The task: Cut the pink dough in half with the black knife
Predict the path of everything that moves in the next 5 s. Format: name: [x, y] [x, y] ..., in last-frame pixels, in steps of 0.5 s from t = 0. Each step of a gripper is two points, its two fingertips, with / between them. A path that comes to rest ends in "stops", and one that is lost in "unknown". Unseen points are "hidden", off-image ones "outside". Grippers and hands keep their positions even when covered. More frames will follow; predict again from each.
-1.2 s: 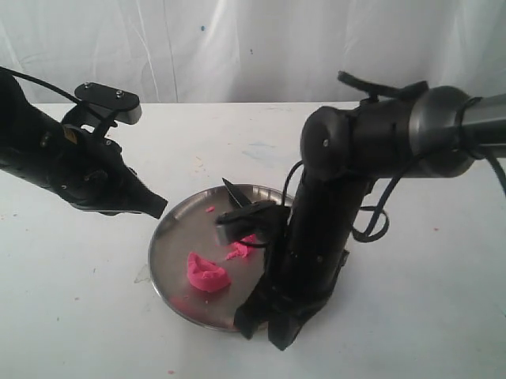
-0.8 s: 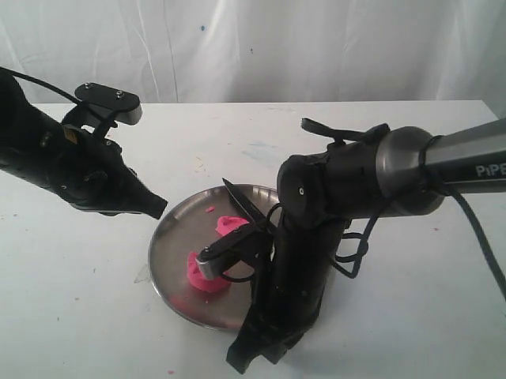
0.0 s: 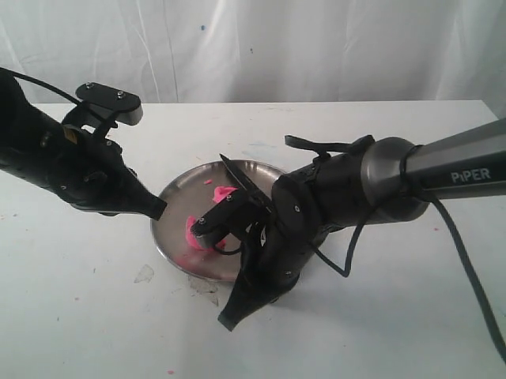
robot's left gripper: [141, 204]/[144, 205] [121, 203]/[123, 204] outside outside outside stops
robot's right gripper: [254, 297]/[254, 297] [289, 214]/[289, 214] [438, 170]/[438, 170] outside outside outside outside outside outside stops

